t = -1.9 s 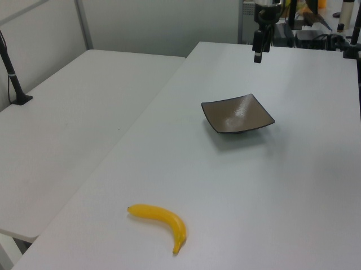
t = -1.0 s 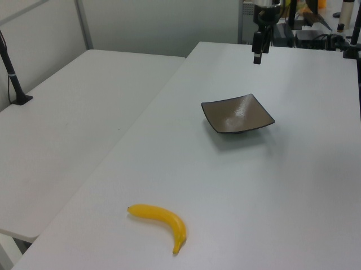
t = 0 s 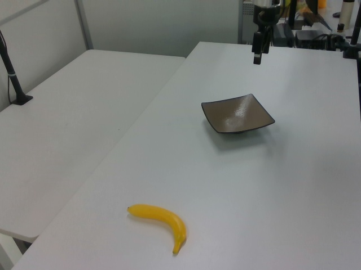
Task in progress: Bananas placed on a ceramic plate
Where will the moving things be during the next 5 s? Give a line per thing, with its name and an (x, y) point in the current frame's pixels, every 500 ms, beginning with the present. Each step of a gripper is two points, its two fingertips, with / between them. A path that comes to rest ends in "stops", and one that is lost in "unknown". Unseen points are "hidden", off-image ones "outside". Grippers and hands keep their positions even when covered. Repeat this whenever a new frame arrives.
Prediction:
yellow banana: (164, 218) (164, 218) (164, 218) (164, 218) (164, 218) (164, 218) (164, 218) (164, 218) (164, 218) (164, 217) (161, 211)
gripper: (265, 54)/(257, 64) (265, 55)/(257, 65) (261, 59)/(253, 69) (244, 69)/(232, 78) (227, 87)/(212, 93) (203, 125)/(187, 132) (185, 165)/(167, 176) (171, 184)/(152, 196) (172, 201)/(154, 216) (168, 212)/(158, 221) (164, 210)/(158, 216)

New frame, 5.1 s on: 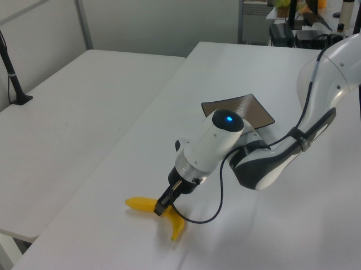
yellow banana: (161, 210) (172, 194) (194, 173) (203, 148) (210, 124) (215, 102) (227, 93) (234, 112) (235, 116) stops
gripper: (163, 208)/(157, 213) (171, 191)/(167, 198) (194, 169)/(193, 177) (203, 148)/(203, 154) (206, 122)/(206, 128) (215, 99)/(216, 105) (227, 91)/(228, 97) (231, 90)/(232, 100) (229, 85)/(230, 101) (231, 72)/(228, 84) (256, 61)/(252, 71)

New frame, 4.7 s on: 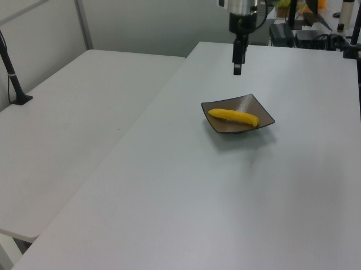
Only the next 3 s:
gripper: (242, 64)/(238, 74) (265, 60)/(261, 68) (265, 60)/(262, 68) (266, 58)/(263, 68) (265, 58)/(264, 68) stops

